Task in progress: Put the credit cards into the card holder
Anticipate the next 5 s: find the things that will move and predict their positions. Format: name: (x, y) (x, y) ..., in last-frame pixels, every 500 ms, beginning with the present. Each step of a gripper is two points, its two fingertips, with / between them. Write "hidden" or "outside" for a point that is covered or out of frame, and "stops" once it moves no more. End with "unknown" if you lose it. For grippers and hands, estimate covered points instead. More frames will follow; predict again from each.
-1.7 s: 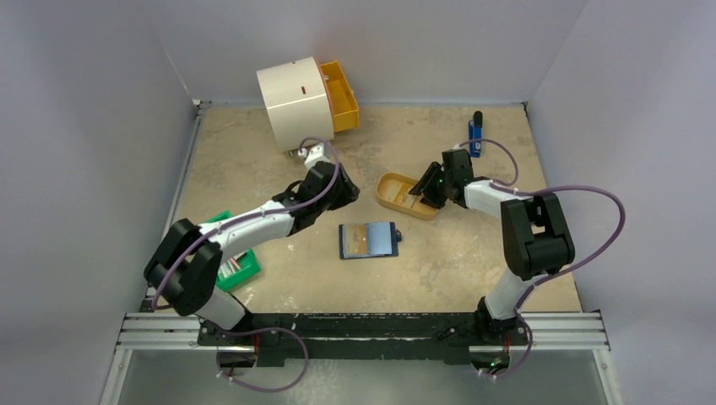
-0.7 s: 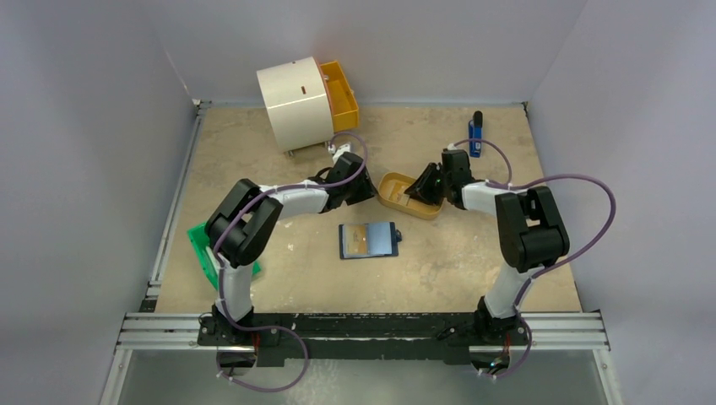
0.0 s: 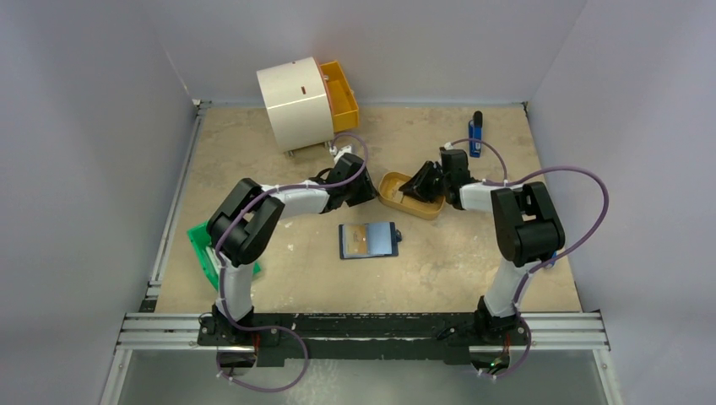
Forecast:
robot's left gripper: (367, 198)/(378, 195) (368, 197)/(378, 194) (372, 197)/(381, 193) (370, 203)/(379, 199) (360, 203)/(369, 199) (358, 204)/(367, 200) (356, 201)/(365, 197) (349, 194)/(358, 190) stops
robot's right gripper: (400, 188)/(403, 191) (402, 188)/(409, 193) (400, 180)/(415, 188) (395, 185)/(419, 194) (391, 184)/(414, 192) (400, 188)/(411, 192) (396, 187)/(419, 196) (397, 188)/(420, 199) (392, 182)/(416, 192) stops

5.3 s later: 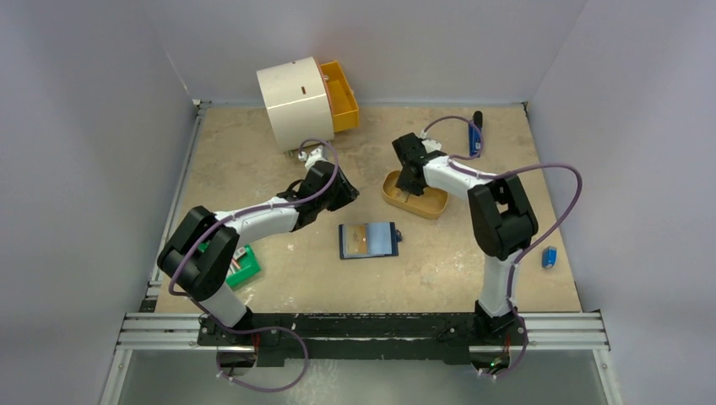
orange oval tray: (415, 195) (415, 195) (414, 195) (412, 193) (411, 191) (410, 190) (410, 189) (408, 187) (405, 185) (404, 184) (401, 181)
gold credit card: (412, 195) (411, 194) (411, 194) (409, 192) (407, 190) (406, 189) (405, 187) (404, 185) (402, 184) (398, 182) (389, 178)
robot's left gripper: (349, 197)/(357, 192) (358, 187)/(368, 182) (369, 193)/(379, 189) (372, 198)/(382, 194) (373, 199)/(382, 196) (363, 188)/(375, 184) (374, 185)/(384, 181) (377, 188)/(386, 184) (374, 190)/(383, 186) stops
robot's right gripper: (404, 188)/(411, 191) (405, 185)/(424, 196) (399, 187)/(416, 197) (394, 185)/(405, 192) (390, 181)/(400, 187) (403, 180)/(416, 189) (399, 172)/(410, 179) (394, 176)/(401, 181) (392, 182)/(396, 185) (390, 181)/(393, 184) (383, 172)/(386, 176)

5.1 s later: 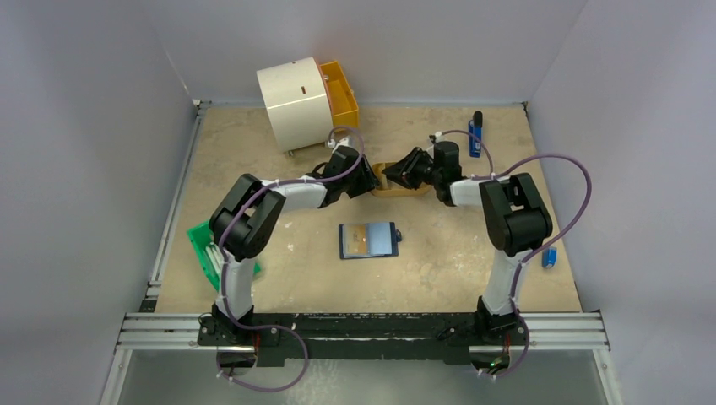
gold credit card: (388, 178) (385, 177) (387, 176) (388, 176) (394, 173) (392, 169) (388, 165) (386, 163) stops
robot's left gripper: (371, 189)/(382, 184) (373, 189)/(383, 185) (370, 188)/(381, 183) (367, 185)/(378, 181) (356, 168)/(367, 162) (362, 173)/(370, 162) (374, 160)/(373, 151) (368, 165)/(371, 156) (377, 168)/(378, 161) (379, 160)/(379, 159) (379, 160)/(378, 159)
robot's right gripper: (383, 172)/(386, 176) (381, 176)/(384, 178) (388, 176)/(388, 177) (390, 176)/(390, 176) (399, 169)/(399, 169) (401, 165)/(401, 165) (396, 163)/(396, 163) (399, 161)/(399, 161) (396, 157)/(396, 157) (394, 158)/(394, 158) (398, 162)/(399, 164)

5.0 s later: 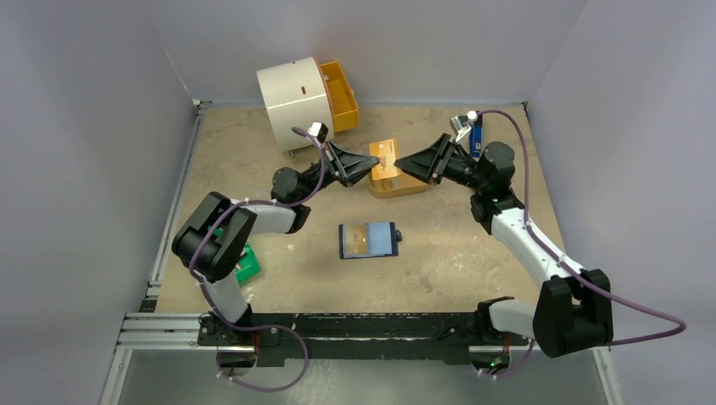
gold credit card: (384, 158) (384, 158) (384, 158) (384, 158) (384, 158) (384, 158) (384, 158) (384, 157) (385, 156) (393, 156) (396, 166)
robot's left gripper: (379, 160)/(378, 159) (378, 159)/(377, 158) (378, 159)/(377, 158) (378, 159)/(377, 158) (378, 159)/(377, 158) (378, 159)/(377, 158) (378, 159)/(377, 158) (378, 159)/(377, 158) (379, 158)/(378, 158) (386, 158)/(386, 157) (392, 171)/(393, 170)
robot's right gripper: (397, 161)/(398, 164) (407, 161)/(408, 164) (405, 156)/(406, 158) (397, 164)/(398, 165) (397, 164)/(399, 166) (400, 163)/(400, 164) (402, 163)/(402, 164) (402, 164)/(403, 165) (397, 161)/(398, 162) (401, 163)/(401, 163) (403, 176)/(403, 176)

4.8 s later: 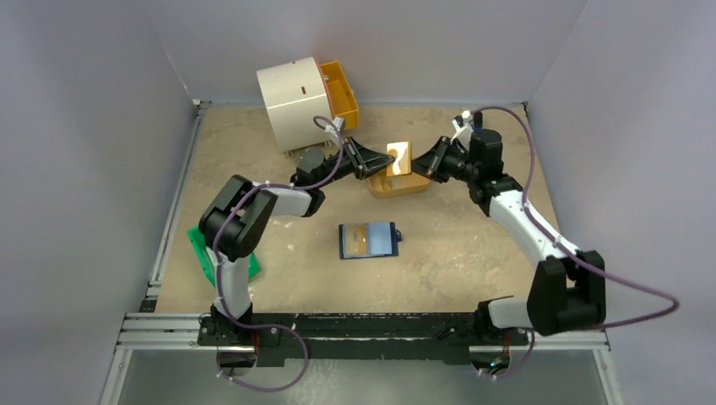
gold credit card: (398, 159) (394, 174) (395, 176) (399, 176) (410, 174) (412, 197) (399, 229) (397, 244) (390, 247) stops
robot's left gripper: (394, 160)/(394, 159) (389, 177)/(389, 176) (385, 179)/(387, 176) (380, 178)/(385, 172) (370, 177)/(378, 171) (347, 180)/(361, 175) (354, 227)/(368, 227) (353, 237)/(369, 238) (355, 237)/(371, 237) (360, 235)/(375, 235) (365, 235)/(367, 235)
robot's right gripper: (405, 166)/(405, 166) (400, 181)/(400, 181) (402, 180)/(402, 180) (410, 180)/(410, 180) (415, 178)/(415, 178) (412, 201)/(412, 201) (399, 239)/(399, 239) (401, 247)/(401, 247) (394, 254)/(394, 254) stops

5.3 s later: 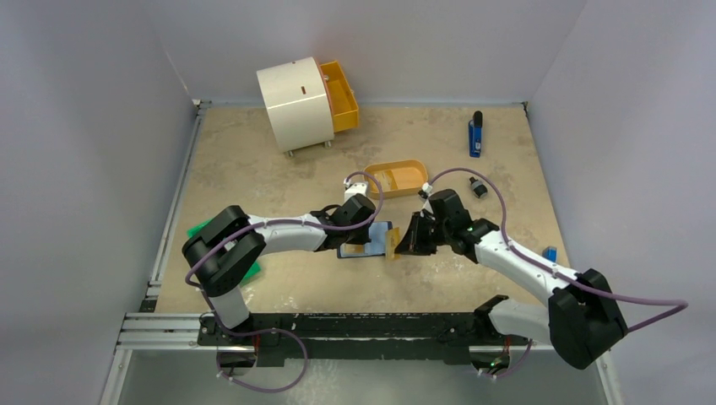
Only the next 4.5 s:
gold credit card: (392, 244) (390, 247) (385, 244) (377, 238) (368, 236) stops
robot's left gripper: (365, 235)/(366, 235) (365, 235)/(366, 235) (363, 235)/(367, 235) (352, 228)/(363, 228) (349, 222)/(358, 222) (342, 236)/(345, 236) (340, 237)/(342, 236) (331, 233)/(334, 233) (325, 240)/(328, 240) (329, 241)/(331, 241)
robot's right gripper: (396, 250)/(396, 250) (395, 256)/(395, 256) (389, 249)/(389, 249) (382, 243)/(382, 243) (367, 240)/(367, 240) (368, 235)/(368, 235) (369, 241)/(369, 241) stops

